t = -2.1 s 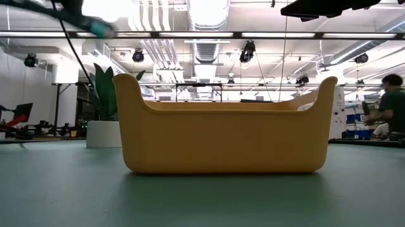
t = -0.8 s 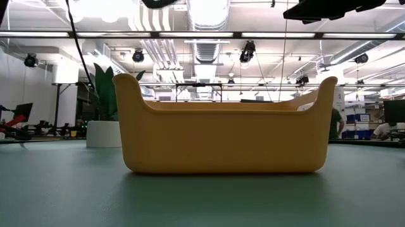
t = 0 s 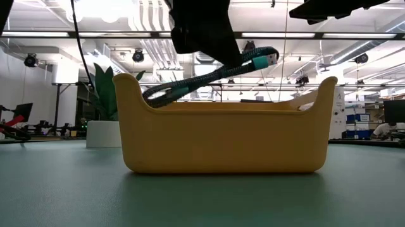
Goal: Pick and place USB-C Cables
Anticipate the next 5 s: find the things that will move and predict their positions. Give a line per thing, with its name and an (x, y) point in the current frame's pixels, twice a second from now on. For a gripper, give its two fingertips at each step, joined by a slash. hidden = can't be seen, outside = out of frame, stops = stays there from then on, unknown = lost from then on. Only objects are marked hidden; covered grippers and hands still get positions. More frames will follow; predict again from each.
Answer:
teal braided USB cable: (211, 77) (217, 93) (223, 106) (221, 106) (221, 106) (221, 107) hidden hidden hidden hidden hidden
robot's left gripper: (238, 61)/(238, 61) (243, 79)/(243, 79) (239, 92)/(239, 92) (239, 93)/(240, 92) (239, 93)/(240, 92) (239, 93)/(240, 92) (237, 97)/(243, 89) (239, 74)/(241, 66) (210, 25)/(208, 19) outside outside
robot's right gripper: (294, 9)/(291, 11) (294, 9)/(291, 11) (294, 9)/(291, 11) (294, 9)/(291, 11) (294, 9)/(291, 11) (294, 9)/(291, 11) (294, 9)/(291, 11) (294, 9)/(291, 11) (292, 11)/(289, 14) (266, 32)/(267, 33) (231, 33)/(231, 34)

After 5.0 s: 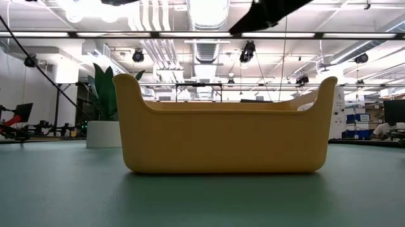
bundled black cable: hidden hidden hidden hidden hidden hidden hidden hidden hidden (196, 74) (213, 75)
robot's right gripper: (231, 33)/(231, 34) (206, 60)/(206, 60) (206, 104)/(208, 104) (209, 129)/(211, 129) (213, 141)/(215, 140) (215, 142)/(215, 142) (216, 139)/(216, 139) (212, 110)/(213, 110) (209, 86)/(209, 86) (218, 71)/(218, 71) (238, 69)/(238, 69)

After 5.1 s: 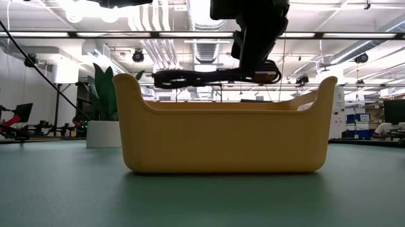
bundled black cable: (217, 76) (220, 93) (219, 104) (218, 109) (218, 116) (220, 121) hidden hidden hidden hidden hidden
robot's right gripper: (240, 72)/(240, 72) (244, 89)/(244, 90) (242, 102)/(242, 102) (240, 106)/(240, 106) (242, 115)/(242, 115) (241, 117)/(241, 118) (239, 112)/(238, 114) (237, 61)/(237, 66) (294, 51)/(295, 55) (367, 91)/(376, 96) outside

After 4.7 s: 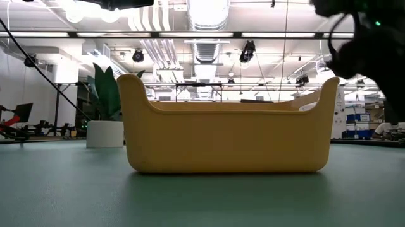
black cable with red strap: hidden hidden hidden hidden hidden (393, 139) (348, 103) (291, 62) (246, 27) (229, 6) (234, 1)
robot's right gripper: outside outside outside outside outside (402, 140)/outside (325, 106)/(329, 108) (272, 53)/(276, 55) (233, 21)/(235, 25) outside outside

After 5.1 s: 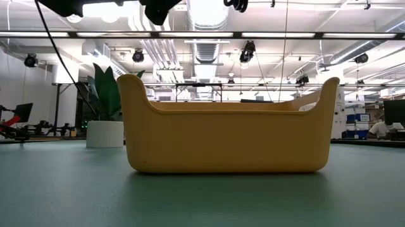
black cable with red strap: (236, 1) (237, 4) (237, 4) (241, 4) (240, 8) (238, 26) (228, 14) (220, 9) (244, 42) (217, 55) (209, 55)
robot's left gripper: outside outside outside outside outside (236, 31)/(238, 26) (228, 17)/(231, 10) (217, 13)/(221, 3) (239, 47)/(243, 40) (210, 63)/(214, 55) (203, 63)/(206, 53)

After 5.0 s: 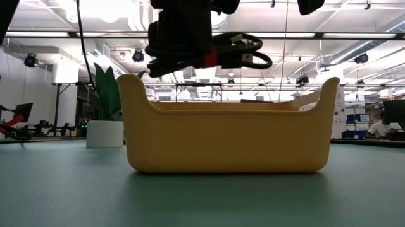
black cable with red strap: (209, 55) (220, 72) (219, 87) (216, 97) (214, 111) (212, 118) (210, 123) (210, 124) hidden hidden hidden
robot's left gripper: (203, 63)/(206, 53) (222, 66)/(226, 57) (215, 92)/(219, 84) (208, 110)/(212, 103) (213, 116)/(217, 110) (212, 129)/(215, 124) (213, 133)/(216, 128) (212, 135)/(216, 129) (211, 135)/(218, 125) (205, 104)/(210, 90) (193, 34)/(185, 23)

